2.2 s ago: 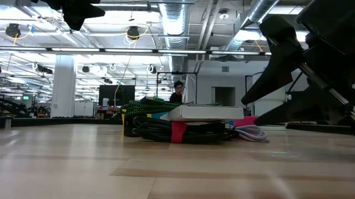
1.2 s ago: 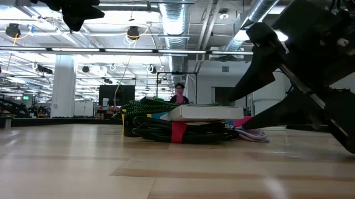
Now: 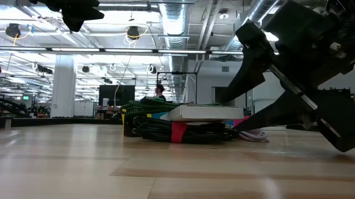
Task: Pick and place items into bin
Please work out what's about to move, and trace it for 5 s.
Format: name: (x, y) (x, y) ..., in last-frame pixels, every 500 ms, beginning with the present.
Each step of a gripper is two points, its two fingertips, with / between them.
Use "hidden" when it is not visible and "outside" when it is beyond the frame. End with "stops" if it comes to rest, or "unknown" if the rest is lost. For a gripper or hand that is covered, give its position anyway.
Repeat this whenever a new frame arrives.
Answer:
white flat box: (202, 113) (201, 111) (200, 110) (197, 103) (189, 89) (181, 75) (175, 67) (172, 67) (176, 77) (183, 89) (184, 95)
green and black braided cable: (161, 107) (158, 105) (156, 104) (155, 108) (153, 116) (151, 123) (150, 128) stops
robot's right gripper: (236, 128)/(221, 104) (233, 123)/(225, 110) (231, 120)/(226, 111) (228, 113)/(224, 106) (223, 97)/(221, 92) (213, 76)/(212, 71) (190, 62)/(189, 58) (179, 62)/(179, 59) (193, 80)/(192, 78) (194, 85)/(191, 81) (195, 86)/(191, 80)

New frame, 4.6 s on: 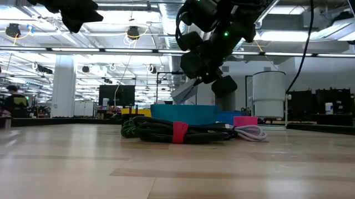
robot's left gripper: (103, 18)/(99, 9) (103, 18)/(99, 9) (103, 18)/(99, 9) (103, 18)/(99, 9) (103, 19)/(98, 11) (96, 33)/(91, 27) (91, 42)/(85, 37) stops
robot's right gripper: (194, 85)/(191, 81) (196, 87)/(192, 80) (199, 85)/(194, 75) (204, 79)/(199, 70) (221, 58)/(219, 50) (226, 37)/(231, 34) (258, 61)/(262, 58) (273, 106)/(277, 102) (272, 116)/(273, 113) (266, 123)/(266, 120) (267, 106)/(262, 104)

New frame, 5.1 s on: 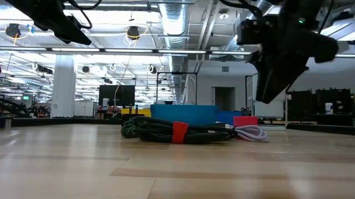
pink wall charger: (245, 123) (245, 123) (245, 123) (245, 123) (245, 123) (243, 123) (242, 123) (243, 123) (244, 121) (248, 120) (242, 108)
robot's right gripper: (265, 102)/(259, 101) (263, 101)/(251, 98) (249, 96)/(239, 95) (254, 97)/(241, 95) (256, 109)/(242, 106) (256, 137)/(240, 130) (254, 137)/(237, 130) (252, 136)/(239, 131) (255, 136)/(242, 131) (259, 135)/(249, 131) (254, 118)/(244, 115)

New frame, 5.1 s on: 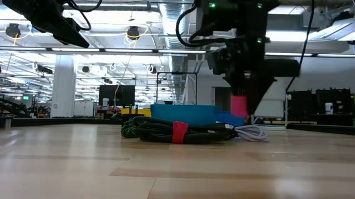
pink wall charger: (240, 105) (225, 88) (223, 87) (221, 103) hidden hidden hidden hidden hidden hidden hidden
robot's left gripper: (89, 46)/(83, 41) (88, 46)/(83, 41) (89, 46)/(83, 41) (89, 46)/(83, 41) (88, 46)/(83, 41) (88, 46)/(83, 41) (92, 45)/(87, 42) (102, 26)/(98, 21) (123, 14)/(122, 9) (135, 56)/(131, 54) (137, 69)/(132, 69)
robot's right gripper: (250, 113)/(241, 110) (232, 93)/(228, 92) (226, 92)/(225, 90) (223, 94)/(224, 92) (226, 94)/(226, 93) (248, 91)/(248, 92) (266, 106)/(263, 108) (288, 126)/(283, 126) (304, 131)/(297, 129) (293, 133)/(288, 129) (291, 135)/(285, 132)

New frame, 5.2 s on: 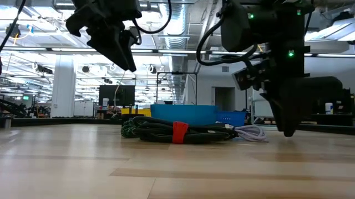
robot's left gripper: (134, 71)/(128, 70) (135, 78)/(126, 77) (132, 80)/(114, 79) (140, 92)/(120, 93) (144, 100)/(121, 102) (144, 101)/(120, 102) (145, 101)/(120, 102) (144, 108)/(118, 108) (145, 118)/(116, 118) (143, 126)/(114, 127) (141, 128)/(117, 127)
robot's right gripper: (289, 135)/(283, 131) (285, 135)/(280, 131) (285, 135)/(280, 131) (283, 135)/(278, 131) (284, 135)/(279, 131) (283, 135)/(278, 131) (281, 135)/(276, 131) stops

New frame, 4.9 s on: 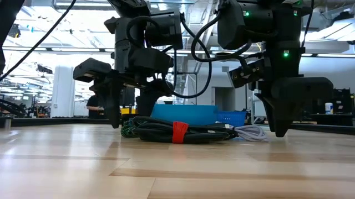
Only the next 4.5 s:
robot's left gripper: (141, 128)/(116, 127) (138, 128)/(122, 128) (137, 120)/(125, 119) (139, 105)/(128, 103) (154, 80)/(144, 78) outside outside outside outside outside
robot's right gripper: (280, 136)/(275, 132) (280, 136)/(275, 132) (280, 136)/(275, 132) (285, 137)/(279, 133) (274, 132)/(269, 128) (230, 74)/(230, 68) (225, 2)/outside outside (261, 20)/(261, 20) (235, 29)/(236, 23)

